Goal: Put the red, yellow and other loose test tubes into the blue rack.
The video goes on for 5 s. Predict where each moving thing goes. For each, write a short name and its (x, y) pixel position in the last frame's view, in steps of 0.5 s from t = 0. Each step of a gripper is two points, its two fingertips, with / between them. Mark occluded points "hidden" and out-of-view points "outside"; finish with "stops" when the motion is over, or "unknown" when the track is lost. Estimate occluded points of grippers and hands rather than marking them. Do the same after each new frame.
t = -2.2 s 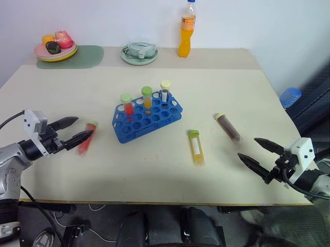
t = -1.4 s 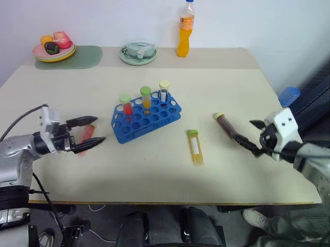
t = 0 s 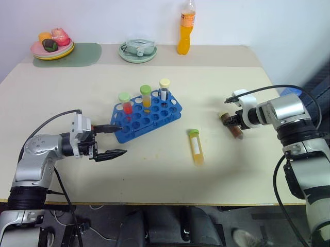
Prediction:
dark brown test tube with cream cap: (230, 126) (205, 111) (177, 93) (171, 95) (169, 96) (168, 97) (168, 101) (169, 103) (171, 105) stops
yellow test tube with green cap: (196, 148) (196, 148) (196, 148) (194, 147) (192, 147) (192, 147) (193, 147) (198, 147) (204, 147) (207, 147) (208, 147)
left gripper: (124, 128)/(128, 151) (123, 128)/(128, 150) (122, 125)/(127, 147) (120, 123)/(127, 145) (118, 125)/(126, 146) (117, 124)/(127, 144) (118, 119)/(129, 136) (120, 119)/(132, 136) (123, 119)/(134, 136) (128, 123)/(138, 140) (130, 124)/(140, 141)
right gripper: (226, 120)/(223, 123) (206, 103)/(195, 109) (181, 85)/(169, 90) (174, 87)/(163, 91) (172, 88)/(162, 91) (171, 90)/(161, 93) (172, 94)/(162, 97) (174, 98)/(164, 102) (177, 103)/(168, 110) (204, 107)/(198, 119) (212, 117)/(207, 129)

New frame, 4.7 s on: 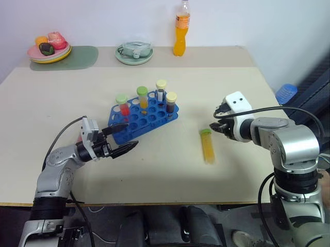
yellow test tube with green cap: (208, 147) (208, 147) (209, 147) (209, 147) (211, 147) (203, 141) (165, 114) (145, 101) (147, 103) (147, 106) (150, 110)
left gripper: (129, 124)/(139, 142) (131, 124)/(140, 141) (132, 124)/(142, 141) (133, 124)/(142, 142) (133, 125)/(143, 143) (131, 126)/(141, 143) (119, 126)/(130, 143) (108, 127)/(120, 143) (103, 123)/(115, 139) (101, 122)/(113, 138) (100, 123)/(111, 138)
right gripper: (216, 111)/(209, 125) (210, 122)/(205, 131) (205, 133)/(200, 137) (204, 138)/(200, 140) (205, 139)/(201, 142) (198, 134)/(193, 137) (165, 106)/(156, 112) (146, 92)/(136, 100) (148, 94)/(138, 101) (149, 97)/(140, 104) (154, 96)/(141, 110)

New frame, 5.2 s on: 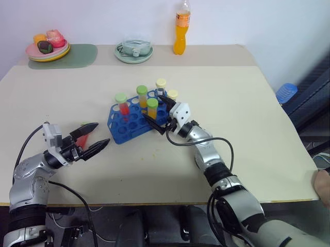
red test tube with light green cap: (82, 139) (82, 140) (84, 139) (87, 137) (87, 137) (83, 137) (79, 138) (93, 116) (111, 101) (133, 110) (137, 113)
left gripper: (98, 123)/(110, 139) (91, 120)/(96, 130) (85, 119)/(83, 124) (89, 126)/(86, 128) (96, 130)/(92, 129) (91, 132)/(87, 130) (86, 134)/(83, 131) (94, 111)/(100, 113) (107, 95)/(119, 100) (129, 104)/(141, 109) (134, 108)/(145, 113)
right gripper: (157, 95)/(142, 113) (174, 110)/(164, 133) (187, 122)/(183, 149) (183, 119)/(180, 150) (184, 118)/(180, 148) (185, 119)/(181, 148) (186, 119)/(181, 149) (186, 120)/(181, 149) (187, 121)/(183, 149) (194, 120)/(188, 148) (199, 121)/(192, 148)

